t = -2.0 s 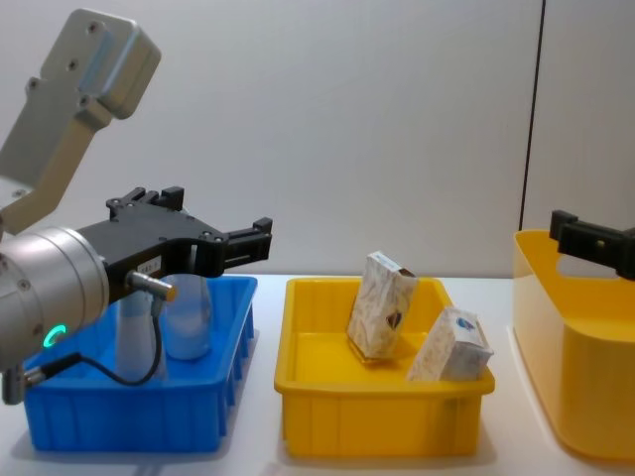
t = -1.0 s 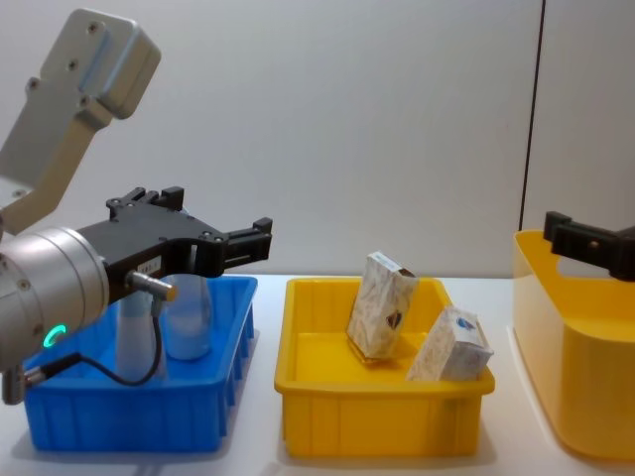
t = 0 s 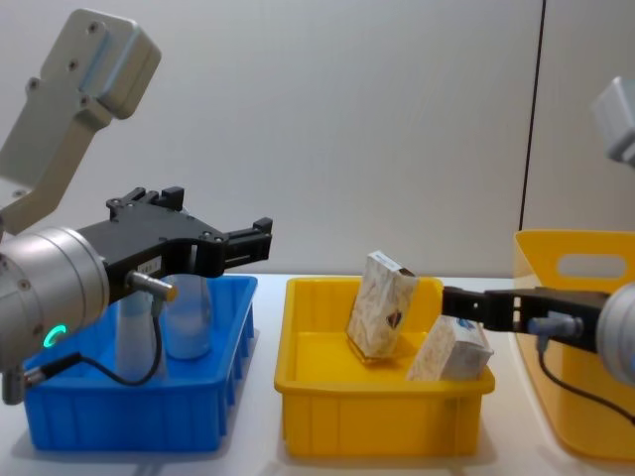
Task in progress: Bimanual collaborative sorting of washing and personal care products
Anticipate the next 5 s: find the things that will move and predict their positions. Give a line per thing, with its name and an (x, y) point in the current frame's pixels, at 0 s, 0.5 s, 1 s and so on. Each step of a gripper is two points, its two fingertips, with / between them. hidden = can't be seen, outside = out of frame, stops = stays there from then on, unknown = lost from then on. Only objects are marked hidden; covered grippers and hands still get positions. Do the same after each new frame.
white patterned soap box: (449, 354) (447, 353) (443, 352) (438, 351) (433, 350) (429, 342) (422, 302) (427, 243) hidden hidden hidden
right gripper: (449, 301)/(526, 300) (417, 321)/(489, 320) (399, 335)/(464, 333) (399, 339)/(457, 335) (405, 338)/(452, 335) (409, 326)/(451, 324) (406, 277)/(450, 277) (416, 215)/(458, 217) outside outside outside

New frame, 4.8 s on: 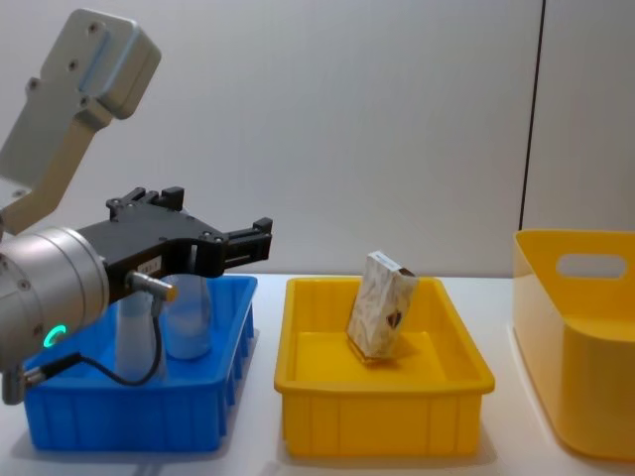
blue and white cleanser tube: (140, 315) (140, 315) (140, 315) (140, 315) (140, 315) (140, 315) (140, 315) (140, 315) (133, 313) (135, 303) (149, 256)
left gripper: (175, 201)/(264, 239) (175, 201)/(264, 239) (175, 201)/(264, 239) (146, 206)/(239, 241) (117, 211)/(213, 244) (105, 238)/(200, 266) (92, 265)/(187, 289) (91, 296)/(180, 314) (105, 312)/(165, 322) (111, 306)/(161, 312) (123, 253)/(172, 260)
right gripper: outside outside (628, 214)/(633, 207) (593, 192)/(633, 186) (558, 170)/(633, 166) (554, 168)/(633, 163) (550, 165)/(633, 160) stops

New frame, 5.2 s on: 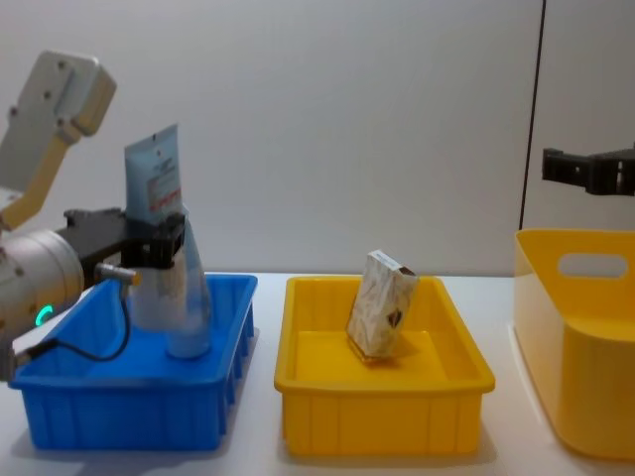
blue and white cleanser tube: (157, 229) (203, 170) (278, 132) (329, 116) (344, 111) (347, 110) (350, 108) stops
left gripper: (131, 224)/(179, 231) (185, 166)/(228, 173) (261, 128)/(305, 134) (312, 108)/(355, 114) (327, 103)/(371, 109) (332, 101)/(375, 107) (335, 100)/(379, 106) stops
right gripper: (549, 165)/(633, 159) (549, 165)/(633, 159) (548, 165)/(633, 159) (534, 167)/(621, 157) (491, 173)/(573, 157) (435, 182)/(506, 160) (386, 190)/(449, 162) (367, 196)/(427, 162) (348, 201)/(406, 161) (339, 197)/(388, 161) (334, 187)/(372, 161)

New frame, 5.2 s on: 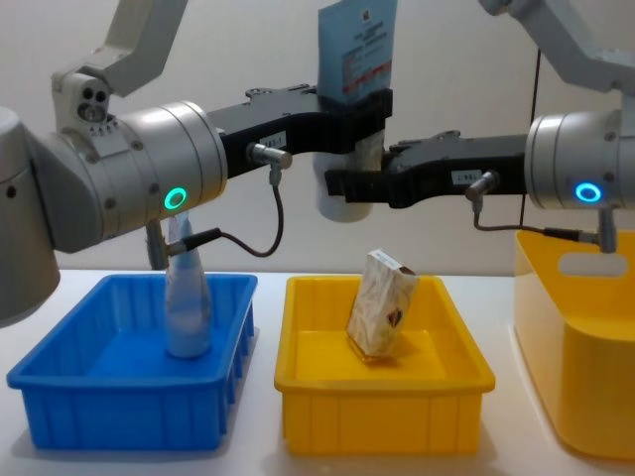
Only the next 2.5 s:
blue and white cleanser tube: (352, 106) (387, 104) (422, 105) (472, 114) (538, 130) (577, 140)
left gripper: (334, 99)/(385, 105) (326, 94)/(401, 111) (319, 93)/(406, 113) stops
right gripper: (331, 183)/(365, 161) (352, 166)/(377, 152) (390, 155)/(415, 146) (446, 158)/(469, 151) (517, 170)/(536, 163) (560, 177)/(575, 170)

